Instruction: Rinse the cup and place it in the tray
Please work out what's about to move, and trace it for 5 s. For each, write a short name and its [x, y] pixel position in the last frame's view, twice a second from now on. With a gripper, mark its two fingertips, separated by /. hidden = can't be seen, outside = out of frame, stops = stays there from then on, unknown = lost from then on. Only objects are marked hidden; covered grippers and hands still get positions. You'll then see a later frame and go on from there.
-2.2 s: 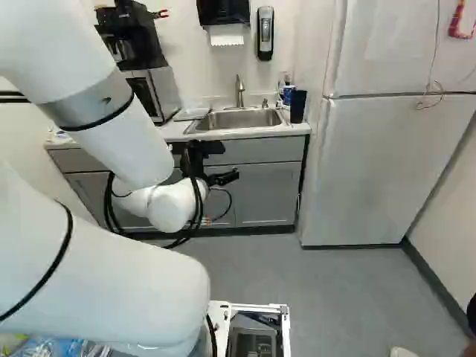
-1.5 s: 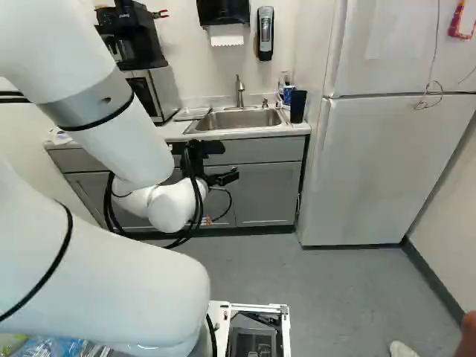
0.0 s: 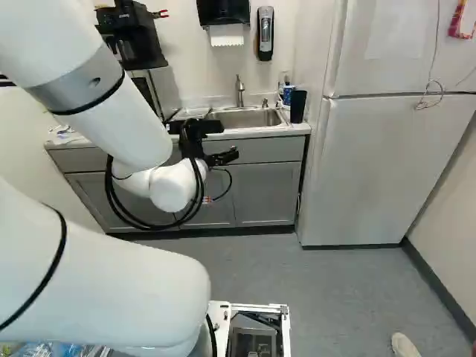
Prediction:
black gripper with orange fingertips: [199, 152]/[237, 150] [199, 143]/[237, 141] [199, 134]/[237, 132] [199, 125]/[237, 123] [199, 119]/[237, 117] [199, 112]/[237, 111] [199, 105]/[237, 103] [199, 97]/[237, 96] [199, 90]/[237, 88] [199, 83]/[237, 81] [199, 75]/[237, 74]

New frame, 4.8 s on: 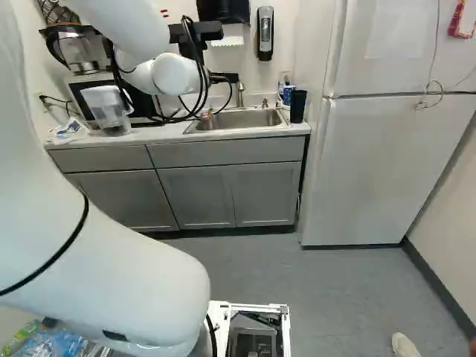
dark plastic cup: [298, 106] [298, 106] [298, 106] [298, 106] [298, 106] [298, 108] [298, 110] [299, 113] [301, 117] [297, 120] [293, 123]
metal faucet handle: [239, 80] [239, 80] [239, 80] [239, 80] [239, 80] [236, 81] [233, 81] [230, 82] [227, 83] [217, 85] [208, 86]
black gripper with orange fingertips: [199, 78]/[237, 77] [198, 71]/[237, 70] [198, 64]/[237, 63] [198, 59]/[237, 59] stops

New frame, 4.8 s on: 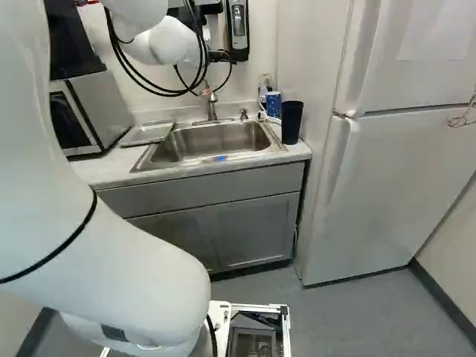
black gripper with orange fingertips: [198, 58]/[237, 58] [198, 58]/[237, 58] [198, 58]/[237, 59] [199, 61]/[237, 62] [201, 66]/[238, 67] [202, 72]/[240, 74] [203, 78]/[241, 80] [202, 77]/[240, 79] [202, 75]/[239, 76] stops

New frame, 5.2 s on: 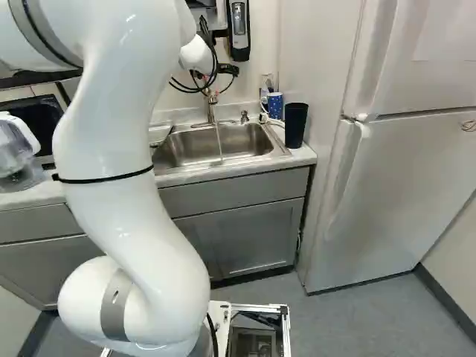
black gripper with orange fingertips: [199, 73]/[237, 73] [196, 74]/[236, 74] [192, 80]/[234, 81] [190, 98]/[231, 99] [191, 109]/[230, 109] [191, 120]/[229, 119] [191, 128]/[228, 126] [189, 122]/[225, 126] [187, 114]/[223, 124] [187, 109]/[223, 119] [188, 105]/[226, 113]

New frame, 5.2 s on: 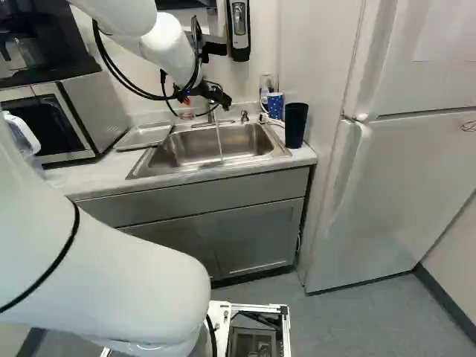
black gripper with orange fingertips: [188, 104]/[227, 110] [192, 106]/[230, 113] [196, 108]/[234, 116] [205, 110]/[240, 121] [215, 112]/[249, 127] [226, 114]/[257, 134] [239, 116]/[264, 137] [251, 118]/[271, 141] [261, 120]/[280, 141] [270, 122]/[288, 142] [278, 119]/[294, 138]

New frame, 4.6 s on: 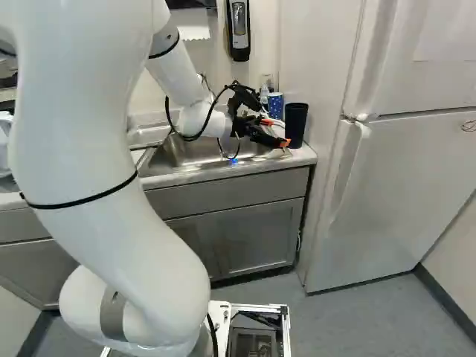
dark plastic cup: [296, 125] [296, 125] [296, 125] [296, 125] [296, 125] [296, 125] [296, 125] [297, 126] [296, 122] [294, 115] [290, 105]
black gripper with orange fingertips: [272, 123]/[290, 142] [280, 118]/[295, 137] [282, 115]/[296, 134] [282, 115]/[297, 134] [282, 116]/[297, 132] [287, 119]/[303, 128] [295, 119]/[309, 127] [301, 120]/[312, 127] [301, 116]/[311, 123] [299, 111]/[309, 117] [296, 102]/[306, 107]

